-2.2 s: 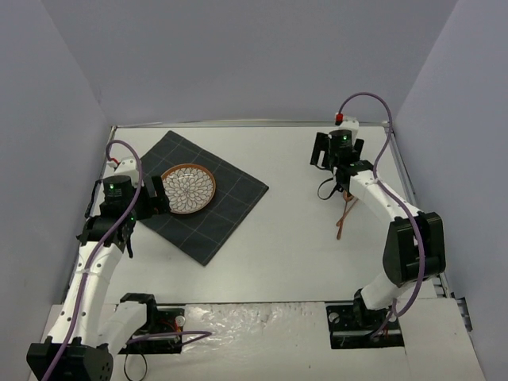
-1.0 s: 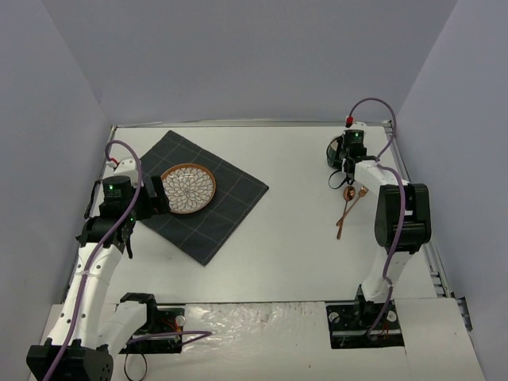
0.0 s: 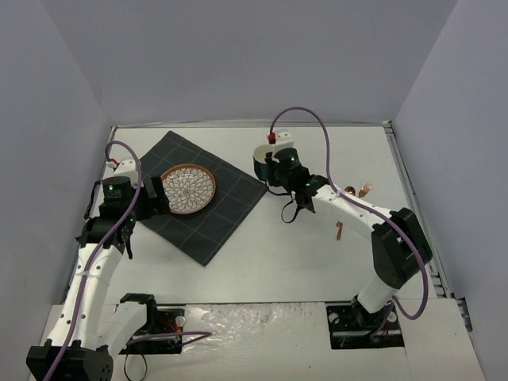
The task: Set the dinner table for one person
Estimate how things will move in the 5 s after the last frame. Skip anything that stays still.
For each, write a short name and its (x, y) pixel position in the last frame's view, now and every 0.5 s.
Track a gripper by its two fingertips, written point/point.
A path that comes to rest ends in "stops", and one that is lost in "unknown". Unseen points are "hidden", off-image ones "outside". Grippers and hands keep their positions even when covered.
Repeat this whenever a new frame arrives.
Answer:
dark green mug: (266, 164) (246, 172) (248, 178) stops
copper spoon: (345, 212) (345, 212) (345, 212) (345, 212) (345, 212) (345, 212) (345, 210) (342, 209) (331, 201) (279, 190) (214, 213)
robot's right gripper: (268, 171)/(273, 170) (246, 180)/(250, 178) (251, 186)/(255, 185) (248, 191)/(269, 187) (309, 173)/(333, 179) (339, 200)/(350, 205) (341, 204)/(347, 207) (342, 204)/(345, 205) (338, 199)/(340, 199) (279, 182)/(281, 183) (211, 204)/(213, 205)

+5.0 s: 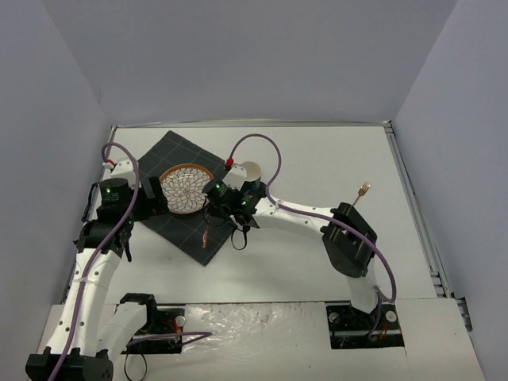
copper spoon: (210, 214) (214, 217) (219, 217) stops
robot's left gripper: (135, 205)/(165, 199) (133, 206)/(164, 199) (133, 206)/(164, 199) (133, 206)/(164, 199) (134, 206)/(164, 199) (134, 206)/(165, 199) (158, 203)/(187, 201) (204, 192)/(230, 197) (227, 188)/(248, 198) (231, 190)/(250, 201) (228, 192)/(247, 202)
robot's right gripper: (210, 206)/(212, 206) (215, 208)/(217, 208) (222, 211)/(224, 212) (223, 213)/(225, 214) (221, 211)/(225, 214) (223, 214)/(229, 219) (230, 182)/(255, 192) (323, 167)/(350, 181) (326, 173)/(354, 184) (327, 176)/(354, 186) (328, 177)/(355, 186)

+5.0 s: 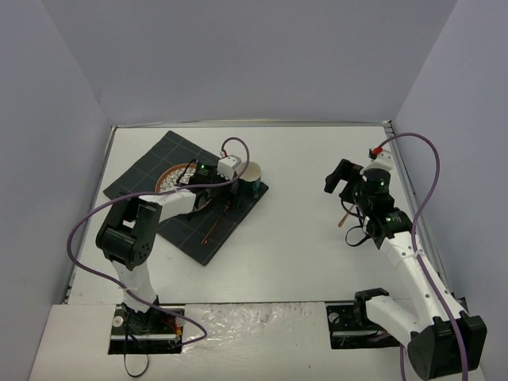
copper fork: (355, 204) (355, 204) (355, 204) (355, 204) (355, 204) (355, 204) (354, 204) (354, 204) (354, 204) (351, 206) (342, 211)
robot's left gripper: (227, 192)/(247, 202) (230, 191)/(249, 202) (231, 194)/(250, 205) (232, 195)/(251, 206) (228, 194)/(248, 205) (186, 177)/(216, 183) (166, 195)/(197, 202) (163, 195)/(194, 202) stops
robot's right gripper: (327, 177)/(355, 187) (329, 178)/(356, 187) (329, 179)/(357, 188) (328, 180)/(355, 189) (330, 179)/(358, 189) (357, 179)/(378, 196) (361, 184)/(378, 196) (361, 182)/(376, 189) (357, 179)/(368, 183) (358, 182)/(364, 185) (356, 189)/(357, 190)

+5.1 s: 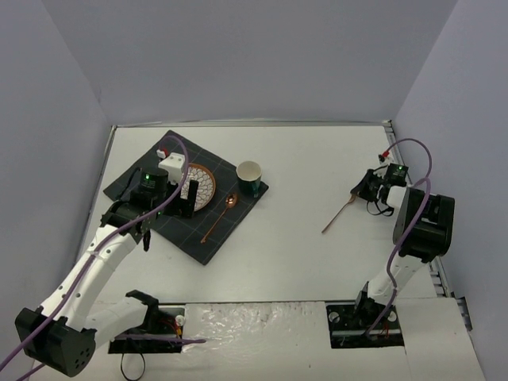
copper fork: (341, 211) (313, 198) (288, 198) (282, 200) (278, 202) (275, 201) (256, 196) (186, 175) (145, 170) stops
robot's left gripper: (162, 197)/(193, 204) (201, 199)/(228, 207) (256, 194)/(281, 205) (273, 194)/(285, 199) (277, 194)/(285, 197) (280, 195)/(282, 196) (262, 194)/(263, 195) (184, 173)/(186, 173) (150, 165)/(151, 166) (152, 167)/(153, 168) (155, 167)/(156, 168)
robot's right gripper: (351, 192)/(352, 192) (322, 169)/(324, 169) (295, 160)/(296, 160) (288, 162)/(289, 162) (286, 164)/(287, 164) (285, 164)/(286, 164) (278, 172)/(299, 167) (300, 162)/(329, 156) (294, 173)/(321, 163) (289, 179)/(315, 167) (287, 180)/(313, 168)

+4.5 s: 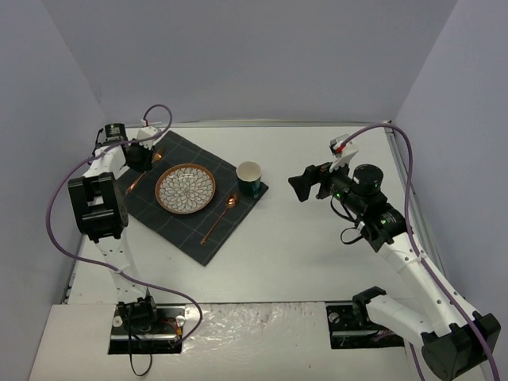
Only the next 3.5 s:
robot's left gripper: (152, 167)/(153, 168) (155, 167)/(156, 168) (156, 171)/(157, 172) (154, 171)/(158, 173) (128, 129)/(151, 138) (80, 148)/(121, 143) (78, 218)/(120, 209) (78, 227)/(120, 218)
robot's right gripper: (289, 179)/(315, 167) (287, 180)/(313, 168) (286, 181)/(312, 168) (286, 181)/(312, 169) (293, 177)/(320, 165) (320, 168)/(353, 163) (347, 172)/(383, 174) (350, 178)/(387, 180)

